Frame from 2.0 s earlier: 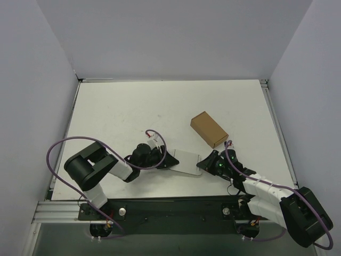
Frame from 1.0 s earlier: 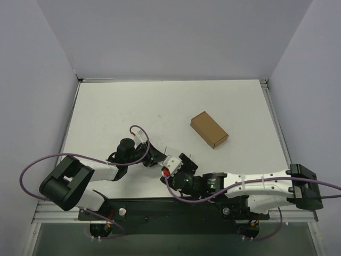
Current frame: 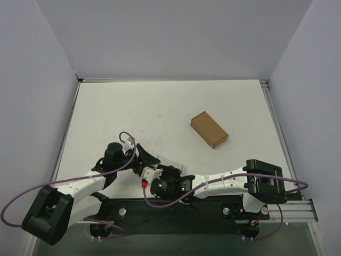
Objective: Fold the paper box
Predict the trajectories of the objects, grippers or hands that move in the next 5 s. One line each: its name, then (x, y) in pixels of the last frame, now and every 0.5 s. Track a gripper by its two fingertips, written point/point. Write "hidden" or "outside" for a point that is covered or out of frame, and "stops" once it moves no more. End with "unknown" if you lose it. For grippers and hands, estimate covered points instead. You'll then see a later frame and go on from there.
white paper box: (168, 168) (177, 163) (179, 166) (177, 171) (177, 172) (177, 172) (176, 168) stops
robot's left gripper: (156, 168)/(160, 161) (143, 154)/(149, 149) (152, 140)/(159, 149) (160, 149)/(165, 159) (164, 156)/(166, 161) (167, 161)/(167, 161) (166, 159)/(166, 159) (165, 159)/(165, 159) stops
robot's right gripper: (168, 172)/(171, 166) (175, 165)/(178, 159) (178, 172)/(180, 167) (177, 175)/(179, 170) (177, 176)/(179, 170) (178, 176)/(180, 171) (178, 171)/(183, 160) (190, 166)/(198, 157) (192, 165)/(199, 159) (192, 164)/(196, 160) (192, 164)/(194, 162)

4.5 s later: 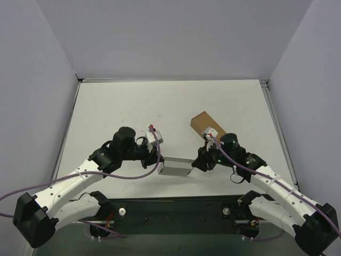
robot's left gripper: (164, 159)/(164, 159) (163, 158)/(163, 158) (163, 158)/(163, 158) (163, 157)/(163, 157) (164, 158)/(164, 158) (164, 159)/(164, 159) (164, 159)/(164, 159) (166, 158)/(166, 158) (167, 152)/(167, 152) (170, 156)/(170, 156) (170, 156)/(170, 156)
robot's right gripper: (192, 164)/(195, 160) (192, 164)/(194, 162) (193, 165)/(194, 163) (193, 166)/(201, 157) (194, 164)/(201, 157) (193, 164)/(197, 160) (195, 163)/(196, 161) (195, 166)/(197, 164) (193, 166)/(195, 165) (192, 159)/(205, 154) (193, 171)/(200, 167)

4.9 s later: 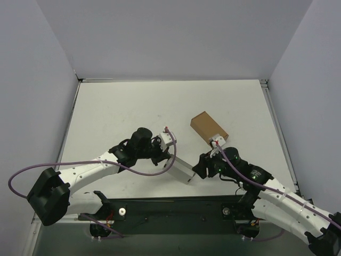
robot's right gripper: (193, 168)/(200, 164) (193, 177)/(199, 173) (194, 172)/(199, 170) (195, 172)/(198, 170) (193, 172)/(197, 170) (192, 172)/(198, 169) (193, 172)/(197, 170) (194, 172)/(197, 170) (194, 172)/(198, 171) (196, 172)/(197, 171) (195, 166)/(197, 166)

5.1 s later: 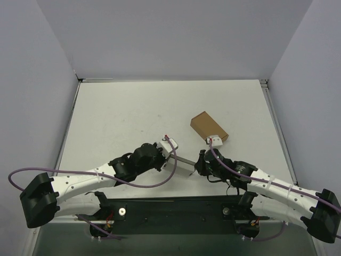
robot's left gripper: (169, 155)/(169, 155) (168, 155)/(168, 155) (168, 154)/(168, 154) (168, 154)/(168, 154) (168, 151)/(168, 151) (155, 144)/(164, 149) (159, 149)/(167, 156) (164, 147)/(169, 152) (166, 148)/(169, 152) (168, 150)/(169, 152) (169, 151)/(169, 151)

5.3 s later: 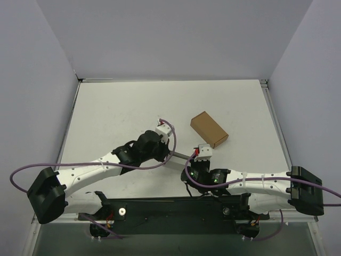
white paper box: (179, 162) (181, 165) (182, 165) (182, 166) (182, 167) (182, 168) (183, 168) (183, 172) (183, 176) (184, 181) (185, 186)
robot's left gripper: (169, 151)/(169, 151) (168, 156)/(168, 156) (168, 157)/(168, 157) (169, 158)/(169, 158) (169, 162)/(169, 162) (170, 161)/(170, 161) (171, 162)/(171, 162) (175, 166)/(175, 166) (174, 168)/(174, 168) (176, 175)/(176, 175) (178, 178)/(178, 178)
robot's right gripper: (194, 161)/(196, 161) (194, 160)/(197, 160) (194, 160)/(197, 160) (195, 160)/(197, 160) (196, 160)/(198, 160) (197, 161)/(199, 161) (198, 161)/(200, 161) (201, 166)/(203, 166) (200, 168)/(202, 168) (201, 175)/(203, 175) (189, 174)/(205, 172)

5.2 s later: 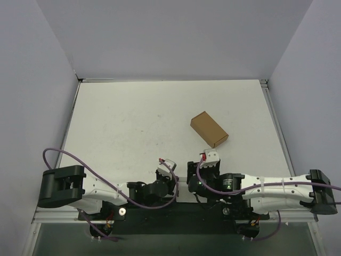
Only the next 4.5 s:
white paper box: (185, 187) (179, 180) (175, 161) stops
robot's left gripper: (178, 177)/(178, 177) (171, 166)/(171, 166) (163, 151)/(163, 151) stops
robot's right gripper: (189, 170)/(205, 168) (186, 172)/(200, 169) (189, 163)/(201, 161) (188, 155)/(197, 152) (187, 154)/(193, 152) (188, 154)/(191, 153) stops

